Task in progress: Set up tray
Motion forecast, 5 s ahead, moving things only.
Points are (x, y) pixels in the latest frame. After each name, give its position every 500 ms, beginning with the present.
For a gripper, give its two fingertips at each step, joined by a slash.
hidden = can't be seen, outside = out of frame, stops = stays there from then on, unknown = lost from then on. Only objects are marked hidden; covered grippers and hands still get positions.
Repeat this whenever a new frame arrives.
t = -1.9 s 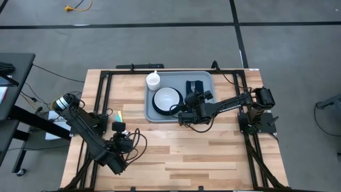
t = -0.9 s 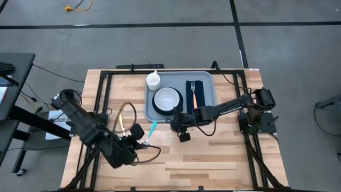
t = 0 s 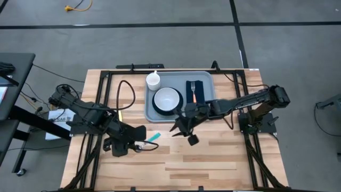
spoon with teal handle: (148, 141) (152, 142) (155, 140) (159, 138) (160, 137) (160, 138) (161, 140) (159, 136) (158, 125) (170, 104) (185, 96)
robot's left gripper: (135, 148)/(135, 148) (136, 149)/(136, 149) (138, 147)/(138, 147) (143, 145)/(143, 145) (143, 143)/(143, 143) (143, 144)/(143, 144) (146, 145)/(146, 145) (151, 144)/(148, 146) (148, 138)/(144, 142) (155, 121)/(153, 126) (152, 113)/(152, 118)
robot's right gripper: (172, 137)/(170, 133) (162, 138)/(160, 133) (161, 141)/(158, 131) (161, 140)/(158, 131) (161, 140)/(158, 132) (161, 138)/(160, 136) (161, 139)/(160, 137) (160, 137)/(159, 135) (160, 127)/(160, 125) (177, 107)/(178, 106) (190, 102)/(192, 101)

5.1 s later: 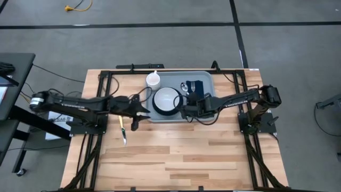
robot's left gripper: (151, 113)/(151, 117) (145, 117)/(145, 121) (144, 116)/(144, 120) (143, 119)/(144, 123) (144, 119)/(144, 123) (144, 120)/(144, 124) (144, 120)/(144, 124) (144, 119)/(144, 124) (144, 119)/(144, 124) (143, 120)/(143, 125) (139, 118)/(140, 121)
robot's right gripper: (191, 101)/(193, 100) (189, 97)/(190, 97) (187, 97)/(188, 97) (187, 98)/(189, 98) (188, 98)/(190, 98) (189, 98)/(190, 98) (188, 99)/(191, 98) (188, 99)/(191, 99) (191, 97)/(194, 97) (194, 91)/(197, 90) (192, 95)/(195, 93)

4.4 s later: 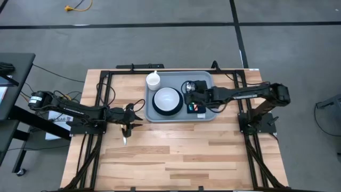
knife with yellow handle: (123, 127) (123, 127) (123, 127) (123, 127) (123, 127) (123, 128) (123, 128) (124, 129) (126, 132) (127, 135) (133, 133)
robot's left gripper: (143, 120)/(143, 125) (141, 118)/(142, 122) (124, 115)/(127, 117) (120, 114)/(123, 116) (119, 112)/(123, 114) (117, 116)/(121, 118) (120, 118)/(124, 119) (122, 118)/(125, 120) (129, 121)/(130, 121) (136, 126)/(136, 127) (142, 122)/(142, 122)
robot's right gripper: (194, 91)/(197, 90) (192, 94)/(195, 92) (192, 96)/(195, 94) (194, 95)/(197, 93) (196, 97)/(199, 94) stops

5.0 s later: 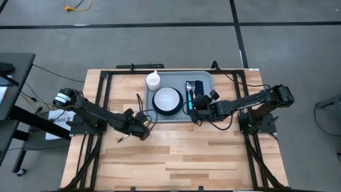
knife with yellow handle: (133, 133) (133, 132) (133, 132) (133, 132) (133, 132) (135, 131) (140, 128) (146, 124) (150, 121) stops
robot's left gripper: (142, 122)/(142, 122) (142, 123)/(143, 124) (139, 123)/(142, 127) (139, 125)/(142, 129) (140, 125)/(142, 128) (141, 126)/(142, 127) (146, 124)/(146, 125) (154, 120)/(155, 121) stops
robot's right gripper: (196, 99)/(199, 97) (196, 99)/(198, 97) (195, 101)/(198, 98) (195, 101)/(198, 98) (195, 101)/(198, 98) (195, 101)/(197, 98) (194, 103)/(196, 100) (186, 112)/(187, 109) (172, 118)/(172, 114) (167, 122)/(166, 118) (159, 123)/(158, 117)

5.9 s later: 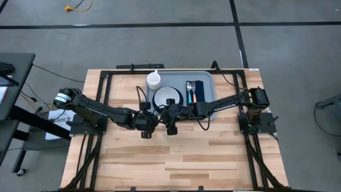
knife with yellow handle: (149, 120) (149, 120) (149, 120) (149, 119) (150, 119) (150, 118) (151, 115) (155, 104) (170, 83) (188, 76) (200, 79)
robot's left gripper: (155, 117)/(155, 119) (156, 117)/(156, 119) (155, 117)/(156, 118) (155, 117)/(155, 119) (155, 117)/(155, 121) (151, 116)/(152, 119) (144, 107)/(145, 110) (134, 104)/(136, 107) (139, 112)/(141, 115) stops
robot's right gripper: (160, 121)/(160, 113) (160, 119)/(160, 113) (161, 118)/(161, 114) (161, 117)/(161, 114) (161, 117)/(161, 115) (163, 116)/(163, 114) (164, 117)/(164, 115) (169, 107)/(169, 105) (179, 90)/(181, 87) (196, 83)/(198, 82) (207, 88)/(209, 87)

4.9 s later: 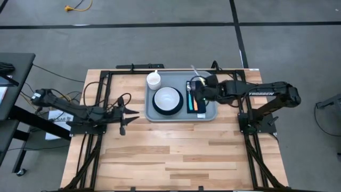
knife with yellow handle: (200, 78) (200, 82) (201, 86) (201, 90) (201, 93) (200, 93) (199, 94) (200, 96) stops
robot's right gripper: (204, 87)/(206, 86) (211, 91)/(213, 91) (206, 96)/(208, 96) (201, 99)/(203, 99) (201, 101)/(203, 101) (200, 102)/(202, 102) (199, 103)/(201, 103) (200, 104)/(202, 104) (199, 108)/(202, 108) stops

